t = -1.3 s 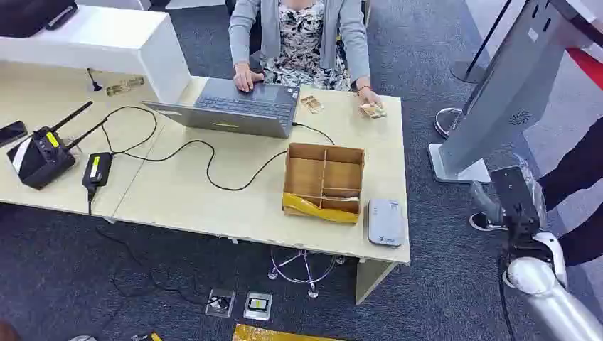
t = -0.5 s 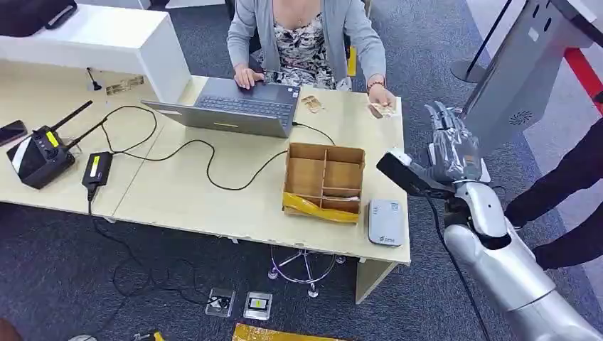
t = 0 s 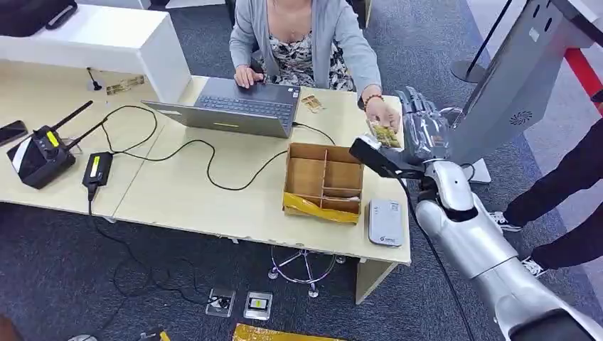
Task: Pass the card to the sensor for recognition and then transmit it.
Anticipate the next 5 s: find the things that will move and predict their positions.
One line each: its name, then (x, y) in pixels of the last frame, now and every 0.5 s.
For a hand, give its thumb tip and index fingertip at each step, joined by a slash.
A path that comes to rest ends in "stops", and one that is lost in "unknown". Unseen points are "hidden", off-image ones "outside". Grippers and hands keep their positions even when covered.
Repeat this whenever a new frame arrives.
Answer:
yellow-green picture card: (386, 136) (390, 132) (394, 128) (399, 124) (410, 147) (411, 166) (411, 188) (405, 209) (393, 216) (396, 216) (407, 213)
right robot hand: (381, 143)/(399, 91) (385, 136)/(400, 98) (390, 129)/(402, 104) (395, 122)/(403, 110) (408, 144)/(416, 132) (410, 164)/(417, 152) (410, 186)/(417, 174) (403, 205)/(411, 195) (391, 210)/(398, 200) (392, 213)/(399, 203) (402, 211)/(411, 203)
human hand on the right: (383, 124)/(390, 132) (385, 123)/(397, 124) (387, 121)/(404, 117) (388, 120)/(411, 109) (314, 25)/(313, 19) (300, 4)/(296, 0) (300, 3)/(298, 0) (300, 42)/(295, 47) (355, 91)/(367, 100) (370, 107)/(391, 117) (370, 108)/(391, 118)

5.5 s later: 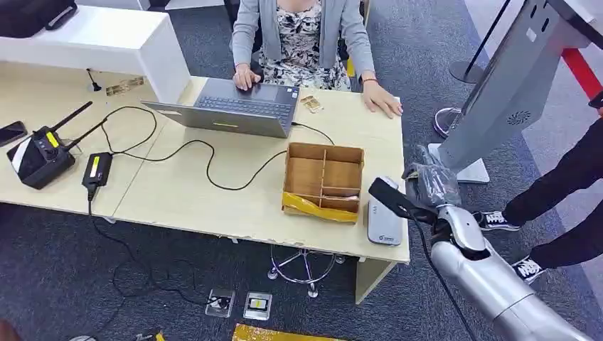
yellow-green picture card: (412, 175) (399, 157) (387, 140) (371, 118) (365, 114) stops
right robot hand: (407, 175)/(414, 165) (396, 160)/(403, 147) (385, 146)/(393, 129) (371, 138)/(383, 107) (367, 144)/(388, 113) (364, 172)/(388, 130) (356, 192)/(376, 146) (346, 208)/(362, 162) (336, 224)/(349, 178) (332, 225)/(343, 179) (328, 223)/(340, 178)
human hand on the right: (370, 108)/(391, 118) (372, 112)/(389, 119) (374, 116)/(386, 120) (370, 112)/(379, 115) (366, 103)/(377, 108) (360, 111)/(373, 123) stops

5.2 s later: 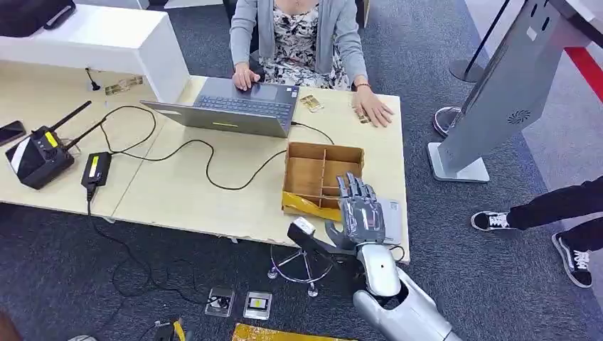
brown picture card: hidden hidden hidden hidden hidden hidden (320, 192) (324, 149) (329, 143) (344, 127) (366, 115)
right robot hand: (327, 222)/(339, 177) (325, 221)/(335, 177) (328, 214)/(336, 180) (333, 206)/(338, 183) (336, 199)/(339, 185) (331, 195)/(333, 180) (326, 191)/(328, 176) (329, 147)/(332, 130) (332, 141)/(336, 124) (347, 126)/(351, 109) (364, 119)/(372, 100)
left robot hand: outside outside outside outside outside outside outside (237, 258)/(219, 249) (235, 245)/(213, 235) (235, 245)/(213, 235) outside
human hand on the right: (360, 115)/(376, 125) (360, 115)/(376, 125) (360, 115)/(376, 125) (360, 115)/(376, 125) (360, 115)/(376, 125) (360, 115)/(376, 125) (360, 115)/(376, 125) (361, 106)/(384, 121) (334, 105)/(355, 112) (345, 112)/(356, 118) (369, 106)/(377, 110)

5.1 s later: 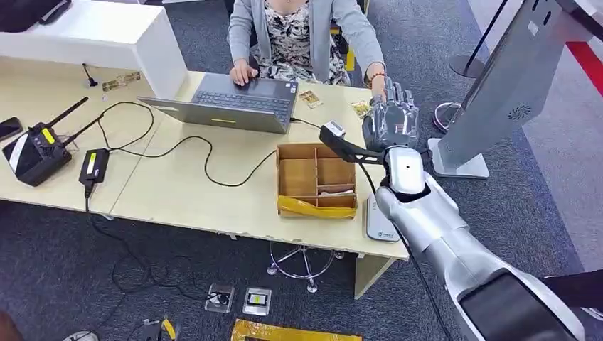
brown picture card: (371, 112) hidden (342, 111) stops
right robot hand: (367, 119)/(377, 99) (407, 136)/(430, 109) (486, 151)/(513, 138) outside outside outside outside outside outside outside outside
human hand on the right: (374, 105)/(383, 107) (365, 95)/(376, 99) (343, 90)/(355, 94) (312, 70)/(316, 81) (303, 65)/(314, 79) (308, 65)/(320, 80) stops

